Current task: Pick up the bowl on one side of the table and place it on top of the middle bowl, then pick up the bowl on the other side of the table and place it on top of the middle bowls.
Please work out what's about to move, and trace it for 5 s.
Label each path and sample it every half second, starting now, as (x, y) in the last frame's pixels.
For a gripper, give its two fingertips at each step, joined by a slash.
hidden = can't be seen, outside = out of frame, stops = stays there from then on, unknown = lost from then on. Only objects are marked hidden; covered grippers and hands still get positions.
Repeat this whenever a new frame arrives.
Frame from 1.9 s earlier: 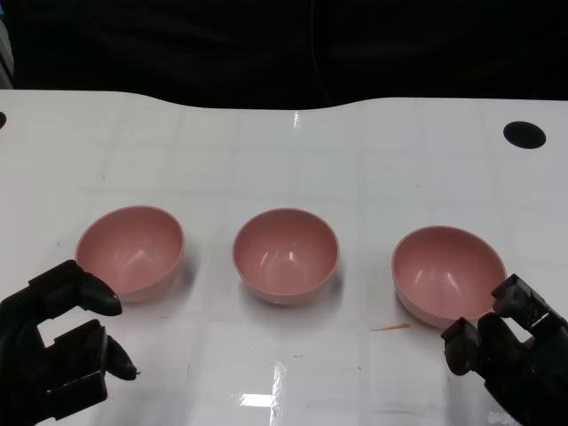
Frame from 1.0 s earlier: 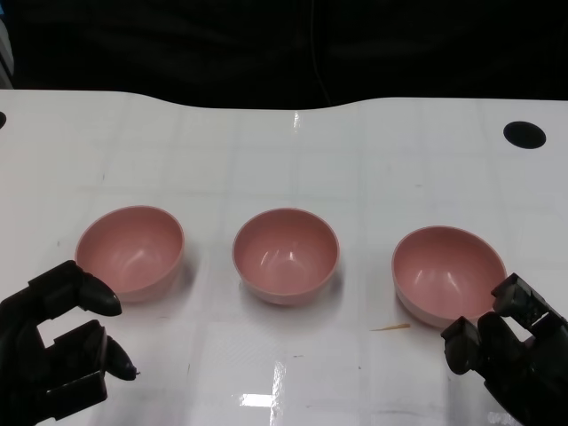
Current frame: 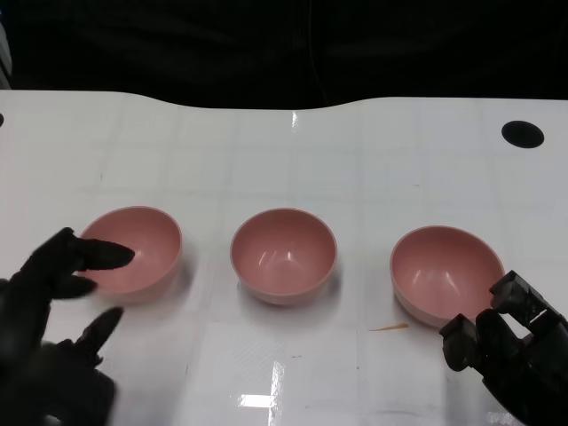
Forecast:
pink bowl: (130, 254) (130, 254) (130, 254) (130, 254) (129, 252) (125, 247) (127, 239) (154, 204) (221, 138) (260, 164) (299, 190)
left gripper: (121, 309)/(133, 255) (124, 325)/(140, 247) (127, 342)/(146, 239) (129, 323)/(152, 234) (131, 301)/(156, 235) (142, 293)/(166, 245) (152, 288)/(163, 241) (169, 252)/(184, 200) (217, 197)/(247, 153) (251, 221)/(285, 178) (285, 246)/(323, 204)

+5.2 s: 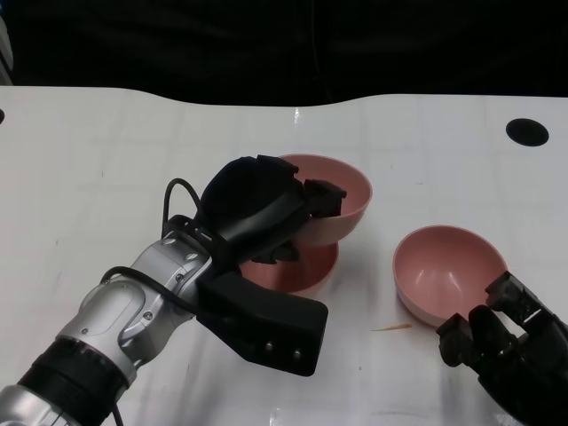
pink bowl: (315, 201) (295, 209) (286, 216) (290, 224) (292, 229) (289, 230) (288, 235) (289, 245) (283, 246) (277, 247) (277, 247)
left gripper: (298, 256)/(338, 214) (282, 262)/(319, 219) (274, 268)/(309, 227) (278, 274)/(315, 232) (279, 279)/(317, 238) (275, 280)/(314, 241) (280, 291)/(314, 249) (290, 308)/(317, 259) (294, 312)/(321, 240) (297, 316)/(325, 220) (277, 281)/(294, 206)
right gripper: (452, 366)/(477, 308) (455, 368)/(478, 308) (454, 369)/(477, 308) (455, 369)/(477, 308) (455, 369)/(477, 309) (455, 369)/(477, 309) (456, 369)/(478, 309) (456, 369)/(478, 309) (460, 370)/(481, 308) (463, 370)/(484, 308) (466, 368)/(486, 306)

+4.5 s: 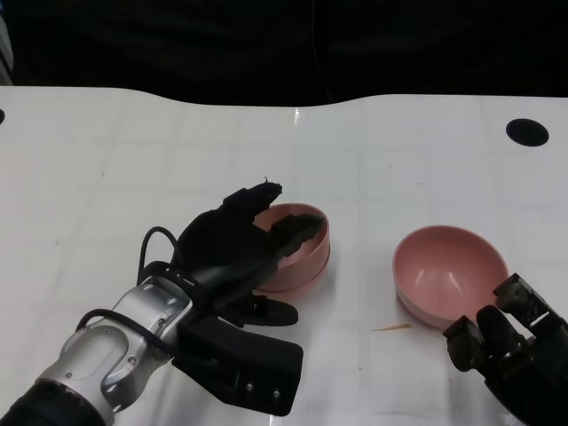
pink bowl: (448, 277) (448, 277) (448, 277) (448, 277) (448, 277) (447, 277) (445, 276) (443, 276) (453, 271) (461, 261) (459, 260)
left gripper: (297, 316)/(325, 220) (277, 281)/(294, 206) (233, 301)/(232, 245) (174, 378)/(151, 334) (154, 406)/(124, 365) (142, 410)/(106, 374) (132, 408)/(87, 373) (122, 407)/(68, 373) (134, 404)/(79, 369) (136, 402)/(84, 365) (137, 400)/(90, 362)
right gripper: (463, 370)/(484, 308) (466, 368)/(486, 306) (466, 367)/(486, 304) (457, 365)/(478, 313) (450, 353)/(458, 325) (451, 342)/(439, 316) (443, 355)/(429, 294) (436, 367)/(419, 272) (429, 342)/(412, 257) (429, 339)/(412, 261) (425, 333)/(411, 265)

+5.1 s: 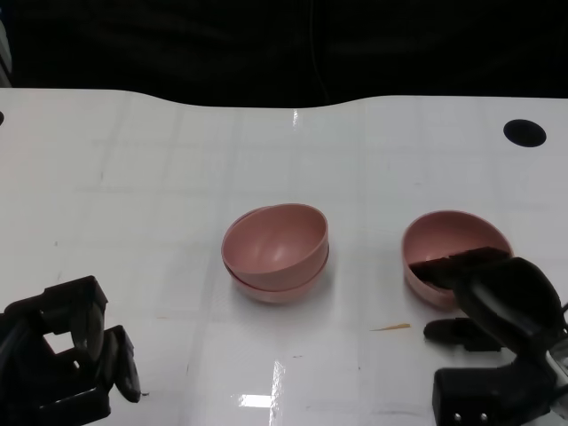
pink bowl: (458, 260) (427, 224) (397, 190) (367, 158) (339, 159) (319, 171) (298, 186) (286, 196) (281, 204) (273, 219) (274, 224)
left gripper: (138, 400)/(91, 361) (141, 401)/(98, 359) (145, 400)/(106, 357) (150, 399)/(116, 354) (154, 398)/(123, 353) (157, 400)/(126, 354) (159, 401)/(130, 355) (160, 402)/(131, 355) (161, 405)/(133, 357) (163, 411)/(137, 362) (163, 411)/(137, 362)
right gripper: (424, 331)/(410, 265) (406, 287)/(399, 251) (388, 251)/(383, 225) (370, 220)/(364, 192) (352, 215)/(342, 186) (337, 218)/(324, 190) (317, 230)/(302, 203) (306, 239)/(290, 213) (299, 246)/(283, 220) (288, 259)/(274, 233) (288, 264)/(275, 238)

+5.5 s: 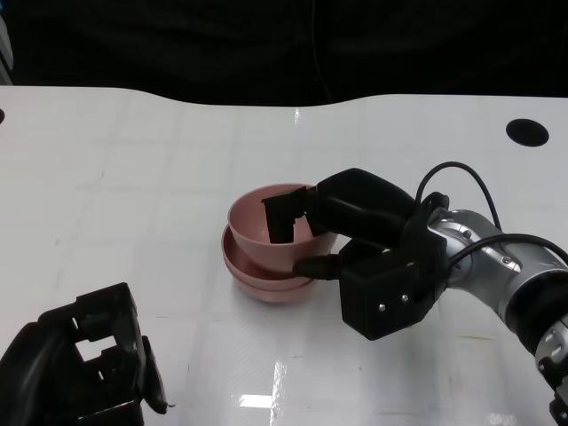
pink bowl: (283, 228) (285, 231) (280, 233) (279, 235) (278, 237) stops
left gripper: (163, 412)/(137, 363) (163, 412)/(137, 363) (163, 413)/(137, 364) (164, 412)/(137, 364) (165, 412)/(138, 363) (165, 410)/(138, 361) (163, 406)/(136, 357) (161, 403)/(133, 354) (158, 404)/(131, 355) (155, 404)/(129, 356) (152, 405)/(125, 357)
right gripper: (294, 268)/(281, 241) (294, 272)/(281, 247) (288, 277)/(277, 251) (288, 278)/(262, 233) (287, 278)/(246, 216) (305, 268)/(255, 191) (358, 255)/(321, 160) (400, 278)/(390, 170) (416, 324)/(419, 233) (432, 371)/(449, 295) (446, 383)/(471, 313)

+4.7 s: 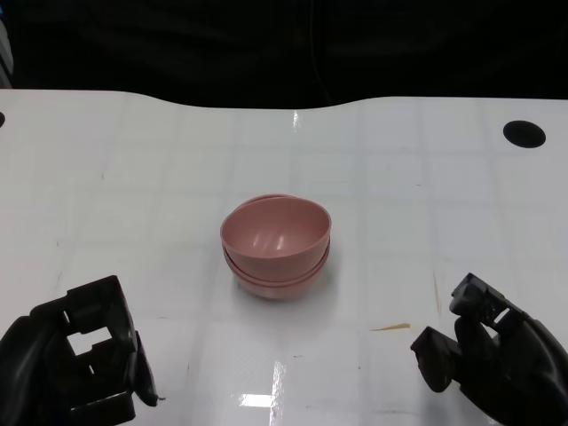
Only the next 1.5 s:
right gripper: (438, 390)/(461, 319) (451, 380)/(477, 310) (463, 376)/(491, 306) (463, 376)/(491, 306)

